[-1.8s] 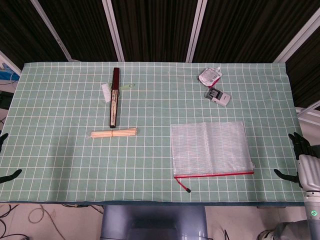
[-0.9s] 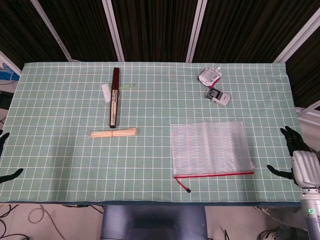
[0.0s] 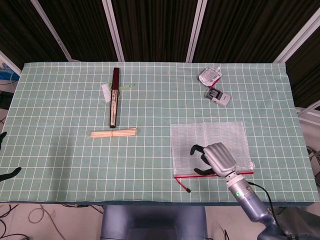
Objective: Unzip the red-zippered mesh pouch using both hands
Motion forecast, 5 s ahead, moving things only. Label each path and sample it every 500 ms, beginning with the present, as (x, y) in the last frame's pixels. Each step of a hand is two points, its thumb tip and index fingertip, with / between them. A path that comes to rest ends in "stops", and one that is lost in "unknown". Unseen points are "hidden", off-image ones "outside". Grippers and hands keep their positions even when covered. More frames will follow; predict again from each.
right robot hand: (194, 170)/(191, 154) (178, 182)/(175, 169) (177, 186)/(175, 175) (178, 188)/(177, 178) (178, 188)/(178, 179) (182, 187)/(182, 179) (183, 188)/(184, 181) (184, 187)/(185, 182) (185, 186)/(185, 182) (185, 183)/(185, 180) (184, 172)/(184, 169)

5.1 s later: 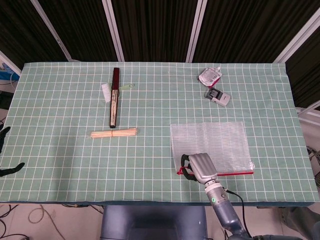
white mesh pouch with red zipper: (211, 149) (208, 140) (202, 140) (199, 142) (201, 142) (202, 143) (202, 143) (202, 143) (201, 143) (199, 141) (197, 139)
left robot hand: (24, 164)/(10, 127) (53, 140)/(50, 102) (107, 127)/(118, 101) (139, 134)/(150, 119) (154, 139)/(163, 127) (162, 140)/(169, 130) (168, 140)/(173, 132) (169, 137)/(171, 135) (169, 135)/(171, 132) (171, 130)/(173, 127) (172, 126)/(174, 123)
right robot hand: (183, 169)/(183, 166) (174, 149)/(174, 145) (169, 141)/(169, 137) (169, 140)/(169, 136) (173, 138)/(173, 134) (175, 137)/(175, 134) (177, 137)/(176, 134) (178, 136)/(178, 134) (180, 138)/(180, 135) (183, 140)/(182, 136) (184, 141)/(184, 137)

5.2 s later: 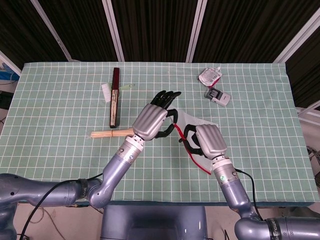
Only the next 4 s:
white mesh pouch with red zipper: (195, 137) (191, 132) (186, 126) (177, 117) (167, 108) (165, 111) (160, 123) (167, 122) (169, 121)
left robot hand: (173, 125)/(175, 122) (172, 120)/(174, 118) (167, 111)/(168, 109) (150, 99)/(151, 97) (129, 89)/(131, 86) (123, 90)/(124, 84) (122, 100)/(123, 80) (104, 111)/(103, 80) (51, 148)/(44, 112)
right robot hand: (185, 141)/(185, 137) (187, 141)/(187, 137) (196, 138)/(197, 135) (211, 133)/(211, 130) (223, 128)/(224, 125) (229, 126)/(229, 123) (230, 128)/(232, 120) (231, 138)/(239, 107) (252, 159)/(259, 122)

